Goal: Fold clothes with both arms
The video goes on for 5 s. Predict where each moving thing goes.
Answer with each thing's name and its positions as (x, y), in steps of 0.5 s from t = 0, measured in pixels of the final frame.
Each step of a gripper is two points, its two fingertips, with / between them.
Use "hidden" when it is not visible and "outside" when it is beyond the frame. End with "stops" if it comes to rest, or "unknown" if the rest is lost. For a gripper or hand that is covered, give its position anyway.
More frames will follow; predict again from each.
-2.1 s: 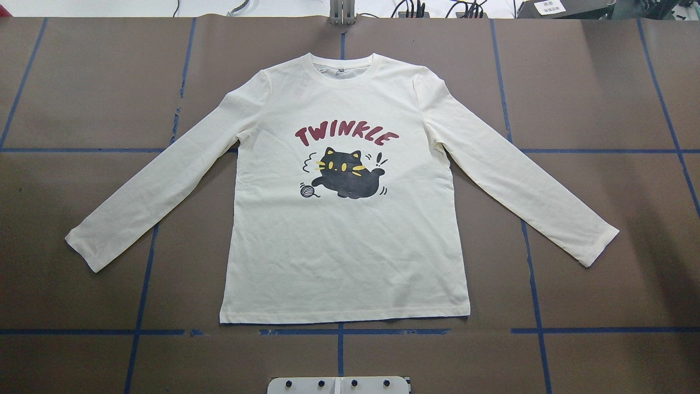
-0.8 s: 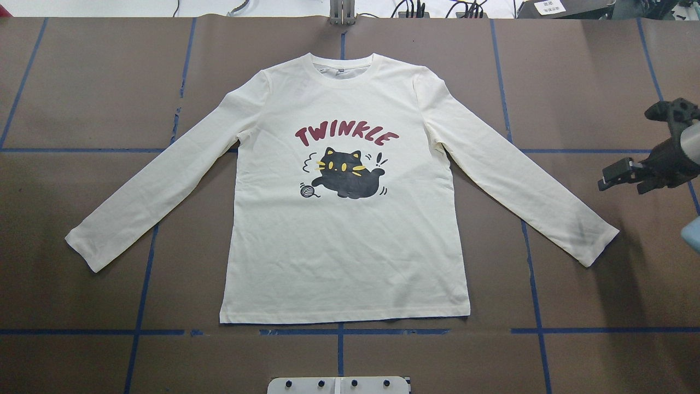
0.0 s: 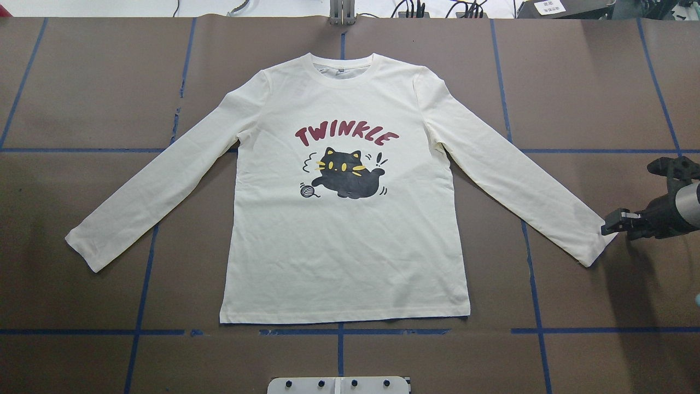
cream long-sleeve shirt: (343, 190) (343, 190) (339, 190) (332, 191) (325, 193) stops
robot's left gripper: outside outside outside outside outside outside outside/(27, 135) (63, 197)/(98, 190) (59, 224)/(92, 218) (61, 234)/(89, 229) (63, 236)/(87, 232)
robot's right gripper: (602, 231)/(628, 236) (610, 235)/(613, 235) (574, 215)/(574, 215) (416, 136)/(416, 136) (260, 124)/(261, 124) (222, 129)/(234, 133) (264, 96)/(301, 113) (390, 94)/(427, 112) (414, 99)/(451, 115) stops

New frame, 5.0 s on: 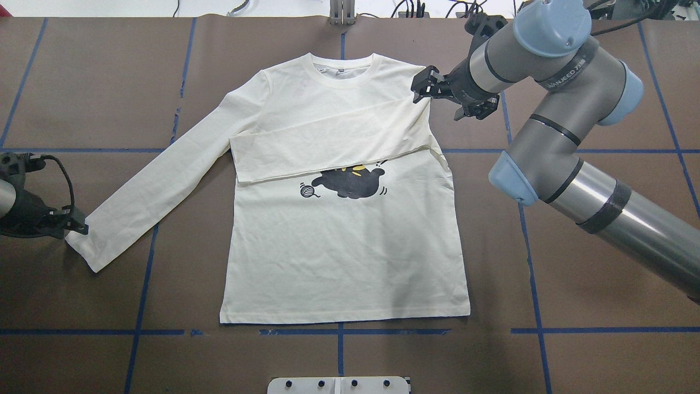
cream long-sleeve shirt: (325, 193) (325, 193) (325, 193) (333, 193) (342, 193) stops
robot's left gripper: (63, 236)/(87, 232) (65, 238)/(85, 235) (86, 233)/(87, 232) (174, 190)/(175, 190) (307, 107)/(308, 107) (409, 112)/(409, 111) (418, 128)/(425, 126) (413, 133)/(448, 119) (315, 136)/(351, 126) (254, 139)/(282, 131) (246, 140)/(275, 132)
robot's right gripper: (416, 101)/(453, 116) (416, 101)/(453, 116) (415, 102)/(452, 117) (447, 104)/(484, 118) (552, 105)/(590, 110) (595, 105)/(632, 108) (599, 107)/(636, 110) (592, 125)/(629, 129) (514, 190)/(549, 203) (445, 286)/(481, 302) (447, 323)/(481, 338)

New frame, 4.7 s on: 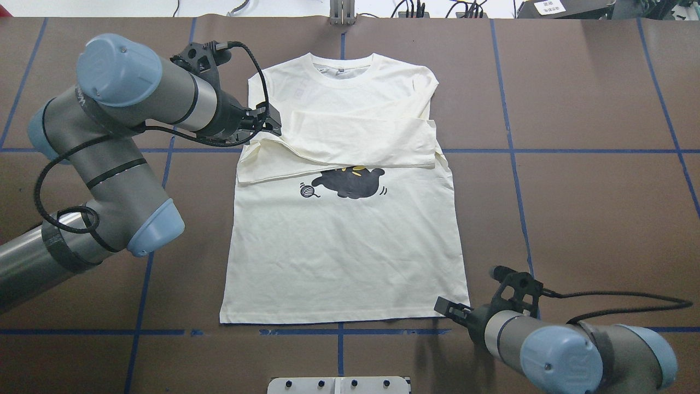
cream long-sleeve shirt: (345, 193) (345, 193) (345, 193) (345, 193) (345, 193) (345, 193) (345, 193) (345, 193) (344, 194) (341, 198) (343, 212)
robot's left gripper: (249, 140)/(278, 131) (245, 140)/(275, 132) (245, 141)/(275, 132) (244, 142)/(274, 133) (244, 194)/(274, 181) (233, 291)/(262, 277) (225, 312)/(254, 298) (215, 325)/(243, 311) (219, 325)/(236, 316) (225, 325)/(227, 324) (226, 332)/(228, 331)
robot's right gripper: (443, 307)/(478, 322) (450, 322)/(482, 336) (456, 307)/(480, 318) (457, 308)/(469, 313) (460, 299)/(461, 299) (459, 292)/(460, 293) (459, 292)/(460, 292) (459, 292)/(460, 292) (459, 291)/(460, 292) (460, 292)/(460, 292) (471, 328)/(472, 328)

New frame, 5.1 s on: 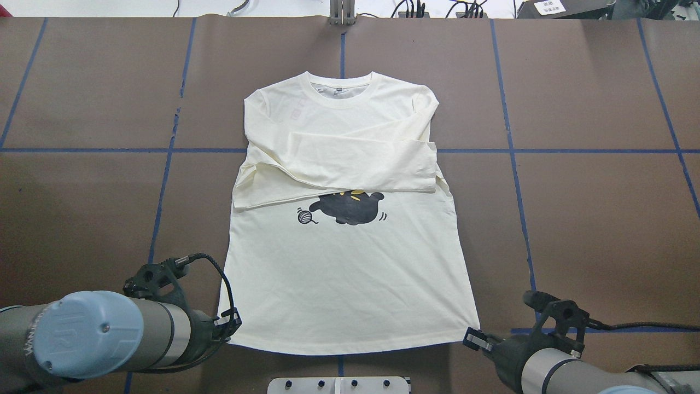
cream long-sleeve shirt: (345, 218) (345, 214) (343, 193) (342, 170) (340, 148) stops
robot's left gripper: (225, 334)/(227, 333) (229, 297)/(230, 296) (235, 204)/(236, 204) (223, 136)/(224, 136) (234, 112)/(235, 111) (234, 108)/(235, 108) (235, 99)/(245, 95) (231, 96)/(251, 87) stops
robot's right gripper: (472, 330)/(473, 330) (467, 277)/(468, 278) (445, 185)/(446, 185) (443, 115)/(444, 115) (436, 98)/(436, 98) (434, 99)/(435, 99) (419, 100)/(439, 106) (428, 164)/(452, 174) (436, 188)/(460, 199) (440, 197)/(456, 205) (441, 218)/(442, 218)

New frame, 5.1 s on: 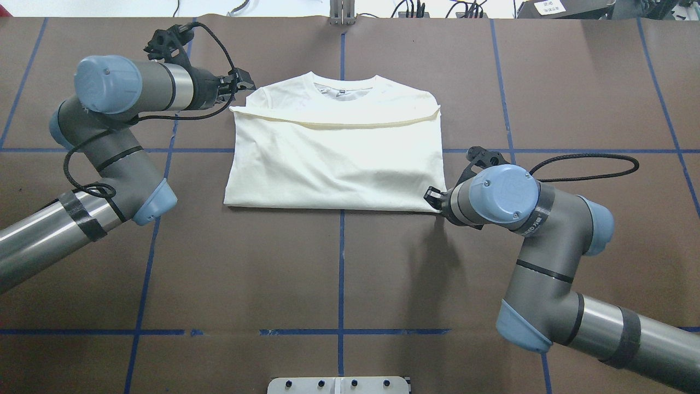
cream long-sleeve shirt: (337, 147) (385, 213) (415, 269) (422, 283) (422, 283) (422, 283) (422, 283) (410, 276) (375, 250) (333, 186) (318, 165)
robot's left gripper: (236, 96)/(255, 86) (242, 93)/(261, 82) (250, 97)/(268, 84) (269, 191)/(288, 174) (280, 257)/(301, 241) (285, 265)/(302, 252) (285, 259)/(295, 252) (280, 244)/(281, 244) (267, 140)/(268, 140) (272, 53)/(273, 52) (246, 67)/(263, 56)
robot's right gripper: (443, 225)/(444, 226) (479, 351)/(480, 351) outside (447, 236)/(488, 262) (447, 184)/(486, 207) (446, 182)/(484, 204) (447, 182)/(486, 204) (449, 183)/(488, 205) (447, 182)/(486, 205) (439, 177)/(478, 199) (390, 173)/(428, 194)

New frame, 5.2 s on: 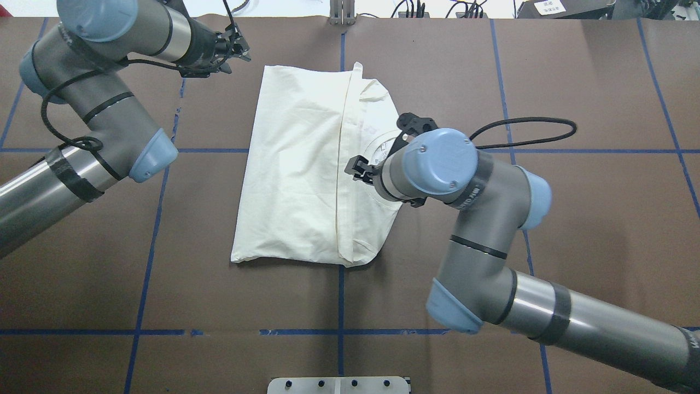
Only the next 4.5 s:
cream long-sleeve shirt: (318, 166) (318, 166) (318, 166) (323, 168) (329, 172) (335, 176) stops
robot's right gripper: (355, 178)/(392, 196) (328, 206)/(368, 213) (335, 228)/(375, 226) (347, 234)/(386, 230) (409, 237)/(449, 228) (421, 237)/(462, 228) (390, 232)/(431, 240) (388, 240)/(415, 253) (390, 246)/(413, 258) (398, 254)/(400, 255)

